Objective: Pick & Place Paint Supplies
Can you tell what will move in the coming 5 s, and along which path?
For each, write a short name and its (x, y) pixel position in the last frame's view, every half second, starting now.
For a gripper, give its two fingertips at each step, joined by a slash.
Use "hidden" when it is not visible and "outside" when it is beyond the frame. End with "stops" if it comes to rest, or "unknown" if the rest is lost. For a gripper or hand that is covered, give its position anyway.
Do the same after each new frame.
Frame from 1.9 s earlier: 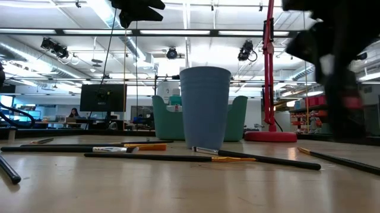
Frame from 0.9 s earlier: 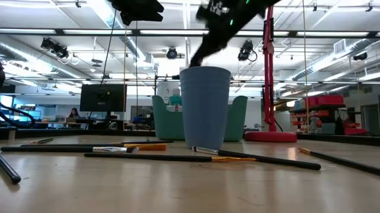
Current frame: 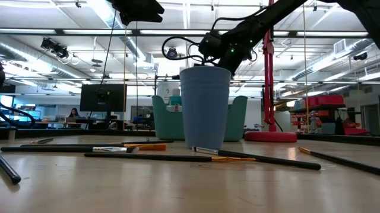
red paint bottle with white cap: hidden hidden hidden hidden hidden hidden hidden hidden (321, 141) (302, 140) (293, 139)
robot's right gripper: (200, 111)/(199, 109) (196, 108)/(197, 105) (196, 78)/(196, 78) (233, 30)/(224, 40) (345, 38)/(331, 51) outside outside outside (341, 102)/(321, 101) (321, 129)/(293, 119) (301, 157)/(276, 145)

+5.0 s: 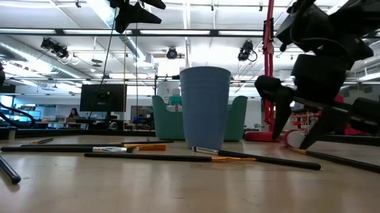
red paint bottle with white cap: (293, 139) (287, 139) (269, 138) (257, 138) (274, 138) (277, 138) (274, 137) (261, 136) (235, 103) (208, 40) (199, 11)
robot's left gripper: (161, 21)/(165, 8) (161, 21)/(165, 8) (161, 21)/(165, 8) (162, 19)/(165, 5) (162, 19)/(164, 4) (162, 18)/(163, 3) (161, 18)/(163, 3) (161, 18)/(163, 3) (162, 19)/(163, 8) (167, 10)/outside (187, 4)/outside
robot's right gripper: (301, 157)/(276, 145) (298, 156)/(277, 146) (266, 133)/(248, 120) (283, 143)/(265, 133) (265, 135)/(251, 125) (268, 105)/(264, 106) (279, 139)/(278, 136) (277, 145)/(274, 142) (253, 123)/(252, 124) (209, 27)/(207, 34) (205, 21)/(202, 28)

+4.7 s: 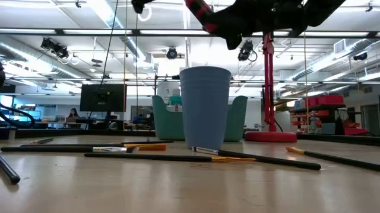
red paint bottle with white cap: (199, 11) (199, 11) (198, 11) (197, 19) (194, 47) (190, 72) hidden hidden hidden hidden hidden
robot's left gripper: outside outside (190, 2)/outside (190, 2)/outside (182, 30)/(184, 24) (186, 79)/(190, 76) (185, 103)/(190, 102) (182, 108)/(188, 107) (183, 108)/(189, 106) (187, 101)/(194, 99) (192, 62)/(196, 58)
robot's right gripper: (206, 20)/(203, 27) (206, 24)/(203, 31) (205, 21)/(202, 28) (204, 23)/(202, 30) (220, 77)/(224, 74) (229, 90)/(231, 85) (229, 91)/(230, 85) (229, 90)/(230, 85) (229, 90)/(230, 85) (228, 89)/(229, 84) (216, 55)/(210, 58)

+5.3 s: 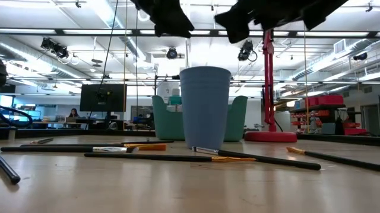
green paint bottle: hidden hidden hidden hidden hidden (210, 1) (199, 36) hidden hidden hidden hidden
robot's left gripper: (191, 36)/(193, 29) (193, 32)/(196, 22) (200, 10)/outside outside outside outside outside outside outside stops
robot's right gripper: (238, 3)/(216, 20) outside outside outside outside outside (200, 6)/(203, 9) (193, 76)/(198, 76) (192, 98)/(197, 98) (193, 106)/(198, 105) (192, 112)/(197, 112)

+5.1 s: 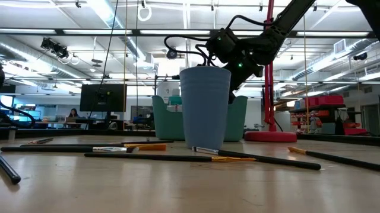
wide paintbrush with orange bristles: (94, 146) (94, 146) (94, 146) (94, 146) (94, 146) (94, 146) (97, 132) (119, 96) (154, 52) (188, 8) (221, 40)
robot's left gripper: outside outside (143, 39)/(143, 31) (122, 70)/(112, 58) (141, 113)/(136, 108) (161, 149)/(159, 153) (156, 150)/(156, 151) (177, 63)/(177, 63) outside outside outside
robot's right gripper: (191, 112)/(196, 112) (187, 85)/(195, 86) (185, 28)/(188, 37) outside/(186, 9) outside/(186, 2) outside/(187, 5) outside/(188, 7) outside/(189, 9) outside outside/(227, 9) (240, 9)/(240, 18)

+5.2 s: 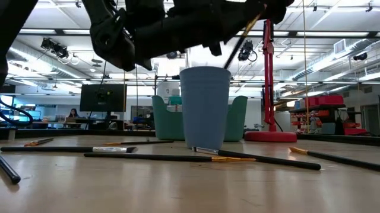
wide paintbrush with orange bristles: (232, 57) (227, 66) (221, 75) (216, 84) (214, 90) stops
thin black paintbrush: (140, 143) (140, 143) (140, 143) (140, 143) (140, 143) (140, 143) (140, 143) (140, 143) (140, 143) (143, 113) (147, 53)
robot's left gripper: (263, 7)/(263, 5) (266, 24)/(267, 21) (259, 4)/outside outside (147, 56)/(148, 54) (134, 132)/(136, 132) (132, 142)/(135, 143) (135, 144)/(138, 144) (135, 153)/(136, 153) (151, 118)/(151, 118) (154, 38)/(154, 38)
robot's right gripper: (241, 11)/(241, 21) (241, 11)/(241, 20) (243, 7)/(241, 18) (244, 12)/(243, 23) (238, 6)/(237, 18) (219, 27)/(220, 37) (213, 31)/(213, 35) (213, 31)/(211, 32) (211, 29)/(209, 28) (211, 30)/(210, 28) (209, 26)/(208, 26)

